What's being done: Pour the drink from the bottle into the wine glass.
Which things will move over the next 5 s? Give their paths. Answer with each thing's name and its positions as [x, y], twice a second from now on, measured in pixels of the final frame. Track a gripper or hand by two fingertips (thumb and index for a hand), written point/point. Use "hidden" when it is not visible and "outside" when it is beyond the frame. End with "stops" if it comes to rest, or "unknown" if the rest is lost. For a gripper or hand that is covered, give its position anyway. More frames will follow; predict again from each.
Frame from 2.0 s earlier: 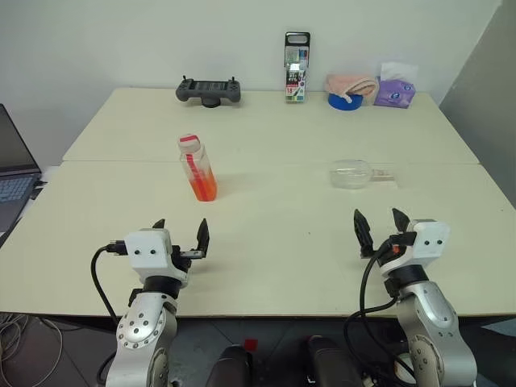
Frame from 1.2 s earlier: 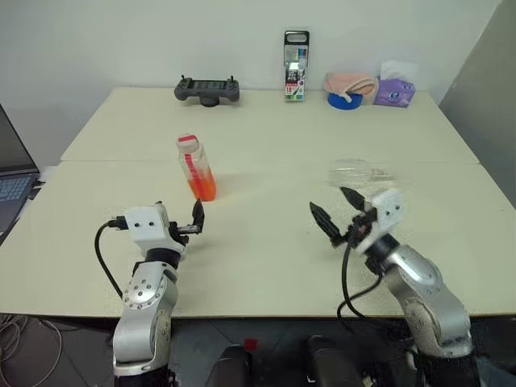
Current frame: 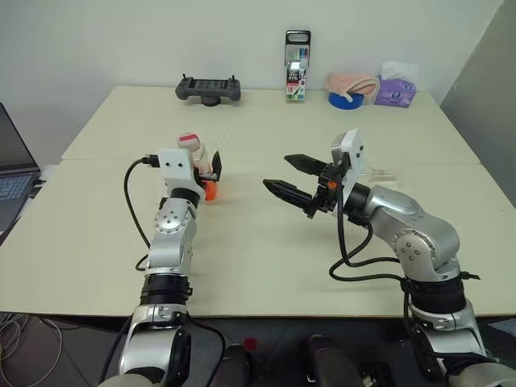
clear bottle of orange drink: [198, 170] [201, 169] [277, 178] [291, 188] [287, 184] [286, 187] [287, 191] [297, 209] [304, 226] [311, 227] [307, 223]
translucent bottle cap with red stripe: [189, 142] [193, 141] [277, 149] [291, 159] [289, 156] [288, 159] [290, 163] [299, 178] [307, 193] [315, 198] [312, 193]
left gripper: [179, 152]/[218, 150] [186, 152]/[210, 149] [270, 156]/[291, 169] [282, 170]/[301, 189] [280, 166]/[300, 182] [279, 169]/[298, 186] [282, 173]/[300, 189] [298, 186]/[313, 205] [310, 198]/[323, 220] [316, 201]/[331, 223] [311, 198]/[325, 219]
right gripper: [263, 181]/[284, 157] [261, 177]/[284, 156] [281, 160]/[306, 126] [271, 174]/[298, 148] [274, 164]/[293, 150] [268, 166]/[295, 145] [271, 170]/[297, 149] [285, 187]/[297, 165] [297, 206]/[297, 183] [293, 227]/[297, 185] [288, 213]/[308, 177]

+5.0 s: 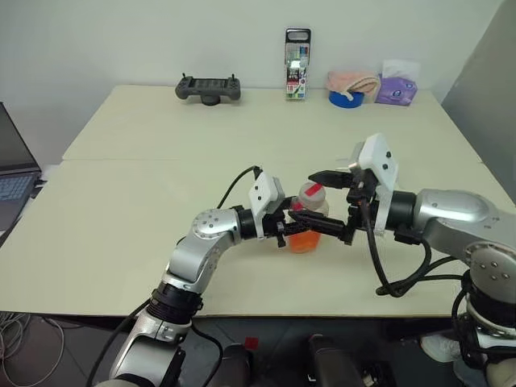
clear bottle of orange drink: [307, 223] [300, 217] [299, 217] [304, 219] [304, 226] [310, 220] [314, 207] stops
translucent bottle cap with red stripe: [312, 193] [305, 190] [304, 192] [308, 190] [308, 194] [314, 189] [318, 176] stops
left gripper: [311, 198]/[325, 219] [304, 193]/[317, 213] [302, 193]/[315, 214] [309, 195]/[322, 216] [310, 199]/[323, 222] [315, 193]/[330, 216] [316, 181]/[333, 203] stops
right gripper: [288, 213]/[308, 177] [288, 190]/[318, 170] [288, 193]/[314, 178] [299, 198]/[307, 177] [306, 204]/[299, 182] [308, 201]/[298, 159] [297, 180]/[310, 141] [288, 177]/[315, 148] [291, 175]/[322, 149] [290, 168]/[321, 143] [302, 175]/[330, 149]

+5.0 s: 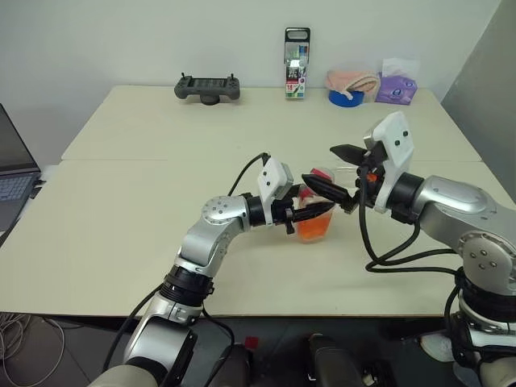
clear bottle of orange drink: [315, 209] [309, 204] [302, 193] [242, 173] [185, 163] [180, 162] stops
translucent bottle cap with red stripe: [321, 177] [308, 176] [281, 179] [223, 163] [164, 155] [159, 157] [161, 163] [166, 180] [173, 201] [181, 207] [181, 207]
left gripper: [318, 183]/[335, 203] [308, 179]/[324, 200] [297, 172]/[315, 189] [233, 152]/[256, 162] [172, 143]/[195, 148] [164, 146]/[193, 152] [160, 155]/[197, 164] [161, 172]/[196, 178] [160, 185]/[191, 188] [163, 190]/[192, 200] [200, 208]/[224, 229]
right gripper: [302, 175]/[330, 149] [310, 188]/[337, 163] [305, 191]/[331, 165] [275, 205]/[298, 173] [237, 206]/[260, 173] [240, 204]/[264, 171] [245, 201]/[268, 170] [250, 199]/[272, 171] [276, 198]/[297, 170] [335, 191]/[354, 164] [370, 191]/[380, 164]

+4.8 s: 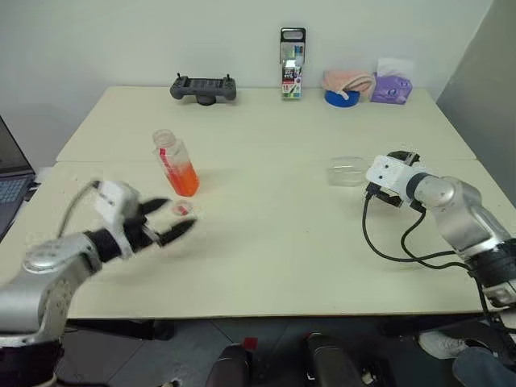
clear bottle of orange drink: [180, 162] [180, 162] [180, 162] [180, 162] [180, 162] [172, 164] [168, 166] [172, 165] [176, 164] stops
clear wine glass: [362, 173] [362, 173] [360, 168] [361, 167] [360, 168] [345, 168] [326, 170] [310, 174] [294, 177] stops
left gripper: [170, 199]/[197, 219] [244, 220]/[265, 244] [237, 219]/[259, 241] [229, 216]/[251, 236] [220, 216]/[243, 236] [209, 220]/[234, 239] [202, 219]/[228, 238] [198, 216]/[225, 234] [193, 212]/[222, 231] [184, 208]/[214, 224] [170, 202]/[202, 215]
right gripper: [369, 190]/[382, 160] [371, 192]/[377, 169] [368, 185]/[372, 172] [368, 183]/[371, 154] [366, 176]/[368, 155] [355, 175]/[358, 166] [334, 180]/[339, 174] [311, 186]/[318, 182] [288, 191]/[297, 190] [288, 196]/[301, 190] [294, 202]/[312, 187]
human hand: outside outside outside [15, 292]/[0, 316] [31, 302]/[25, 323] outside outside outside outside outside outside

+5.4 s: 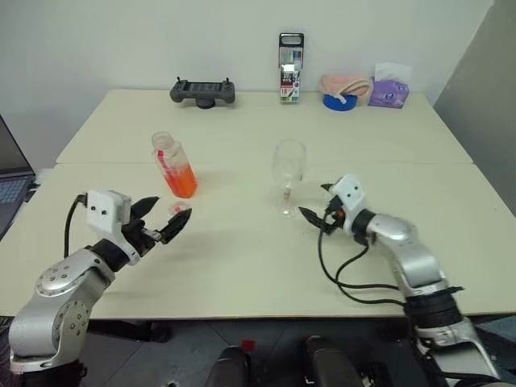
clear bottle of orange drink: [177, 164] [177, 164] [177, 164] [176, 163] [187, 154] [216, 133] [254, 115] [255, 113] [257, 110] stops
left gripper: [159, 197]/[192, 208] [141, 174]/[177, 180] [143, 147]/[179, 155] [152, 140]/[188, 146] [171, 132]/[203, 138] [207, 114]/[233, 127] [252, 94]/[272, 117] [259, 102]/[275, 110] [267, 110]/[278, 103] [272, 117]/[280, 98] [272, 119]/[280, 100]
right gripper: [298, 206]/[320, 185] [329, 172]/[344, 133] [329, 154]/[341, 107] [325, 161]/[336, 114] [326, 160]/[341, 121] [334, 153]/[360, 131] [318, 200]/[348, 177] [324, 198]/[354, 174] [330, 197]/[360, 171] [334, 194]/[364, 168] [330, 191]/[360, 164]

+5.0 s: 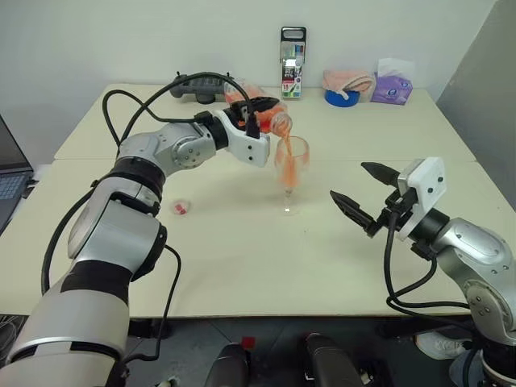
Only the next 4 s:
clear bottle of orange drink: [257, 108] [261, 110] [262, 110] [259, 107] [236, 104] [174, 125] [174, 152] [173, 155] [178, 154]
left gripper: [272, 119]/[280, 100] [276, 121]/[285, 103] [277, 122]/[286, 103] [270, 102]/[280, 107] [237, 84]/[251, 106] [160, 107]/[184, 109] [156, 139]/[186, 140] [152, 148]/[190, 153] [159, 123]/[195, 142]
right gripper: [330, 191]/[360, 164] [325, 189]/[355, 160] [320, 186]/[350, 157] [314, 178]/[344, 149] [301, 164]/[330, 134] [267, 153]/[292, 114] [252, 165]/[273, 121] [262, 167]/[281, 123] [307, 149]/[326, 110]

